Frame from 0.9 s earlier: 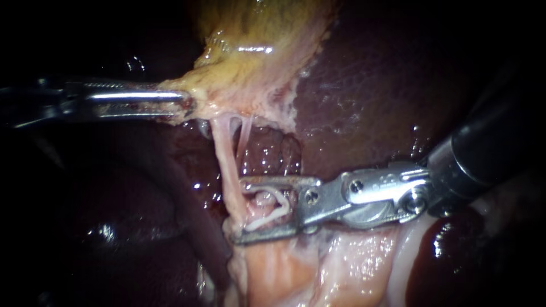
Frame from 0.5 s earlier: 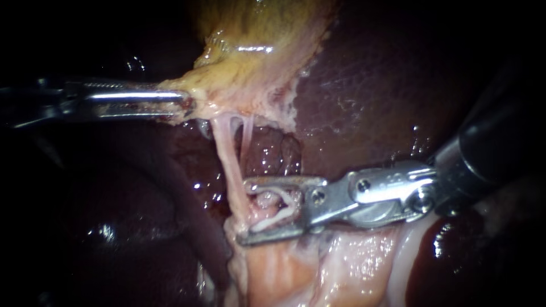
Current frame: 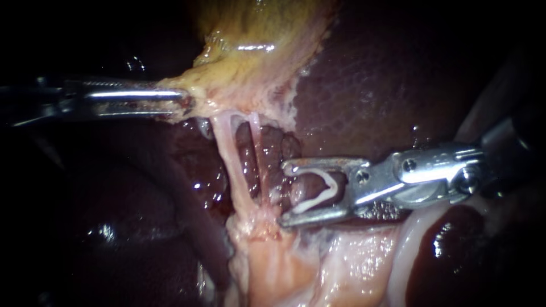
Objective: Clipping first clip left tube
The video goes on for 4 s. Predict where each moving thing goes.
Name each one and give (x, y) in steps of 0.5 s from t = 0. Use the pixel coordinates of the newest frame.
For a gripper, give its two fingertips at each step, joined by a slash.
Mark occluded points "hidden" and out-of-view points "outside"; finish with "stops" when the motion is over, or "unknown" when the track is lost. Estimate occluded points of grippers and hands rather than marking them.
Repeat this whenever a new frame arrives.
white surgical clip: (315, 189) (316, 194) (287, 202) (264, 198) (242, 201) (230, 227) (229, 240) stops
thick pale pink duct: (233, 166) (232, 165) (231, 165) (230, 164) (228, 165) (222, 174) (220, 179) stops
right gripper: (283, 167)/(280, 222) (282, 171)/(279, 229) (256, 180)/(252, 234) (240, 175)/(230, 228) (218, 180)/(207, 231) (199, 208)/(196, 259) (195, 227)/(195, 262) (196, 233)/(196, 248) (197, 234)/(197, 246)

